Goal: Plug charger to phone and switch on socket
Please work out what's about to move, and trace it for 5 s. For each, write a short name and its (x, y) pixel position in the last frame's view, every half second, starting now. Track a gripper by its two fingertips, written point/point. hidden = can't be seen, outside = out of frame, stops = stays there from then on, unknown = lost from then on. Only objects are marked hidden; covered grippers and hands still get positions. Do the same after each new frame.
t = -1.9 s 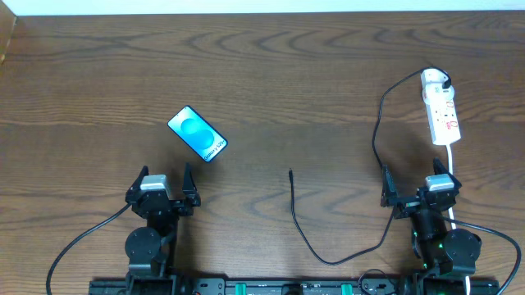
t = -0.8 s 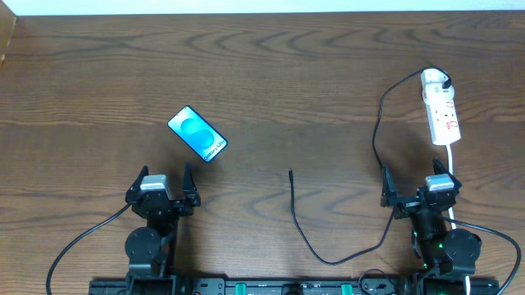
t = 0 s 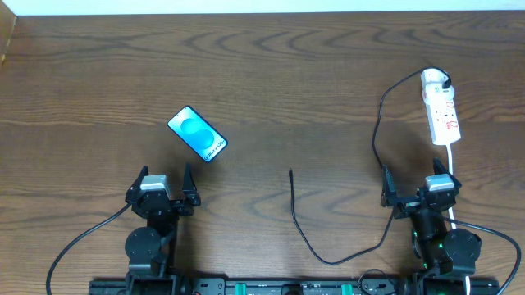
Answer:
robot's left gripper: (146, 168)/(186, 168) (146, 169)/(185, 167) (143, 160)/(183, 158) (141, 137)/(182, 133) (144, 106)/(184, 95) (156, 117)/(190, 100) (163, 116)/(191, 93) (171, 128)/(193, 109) (170, 129)/(198, 103) (177, 137)/(204, 112) (180, 142)/(206, 118)

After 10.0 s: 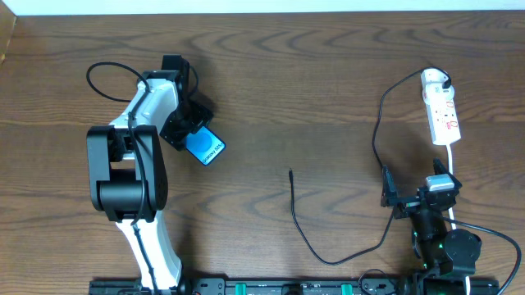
robot's left gripper: (184, 146)/(204, 127) (183, 147)/(205, 125) (187, 149)/(210, 127) (187, 149)/(210, 128) (188, 149)/(210, 128) (190, 147)/(208, 129) (190, 147)/(209, 130) (190, 147)/(209, 130) (190, 147)/(209, 129) (191, 145)/(210, 127) (190, 137)/(208, 118)

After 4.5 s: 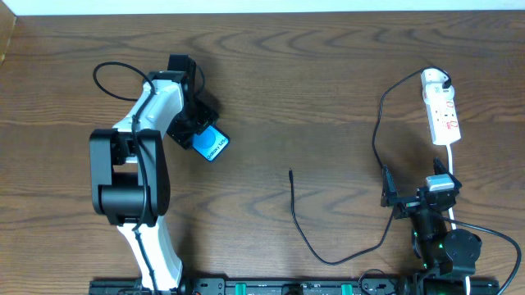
blue-screen smartphone: (200, 133) (202, 129) (209, 125) (227, 121) (245, 115) (257, 111) (261, 107) stops
robot's left gripper: (191, 144)/(210, 126) (190, 137)/(209, 118) (202, 133)/(219, 113) (224, 131)/(238, 108) (245, 128)/(254, 100) (255, 124)/(261, 94) (260, 122)/(263, 90) stops

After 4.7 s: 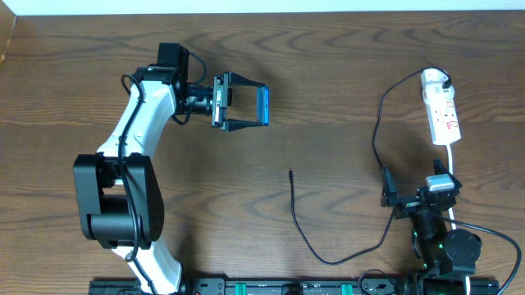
blue-screen smartphone: (262, 105) (262, 105) (262, 105) (262, 106) (255, 100) (247, 95) (244, 93) stops
robot's left gripper: (261, 120)/(264, 88) (261, 120)/(264, 88) (261, 120)/(264, 88) (261, 120)/(264, 88) (256, 123)/(261, 93) (242, 108)/(251, 81) (241, 100)/(249, 74) stops
robot's right gripper: (387, 166)/(432, 159) (387, 166)/(432, 159) (387, 166)/(432, 159) (387, 166)/(432, 159) (387, 166)/(432, 159) (387, 166)/(432, 159) (387, 166)/(432, 159) (394, 160)/(443, 153) (406, 136)/(459, 128) (373, 65)/(409, 43) (333, 55)/(348, 39)

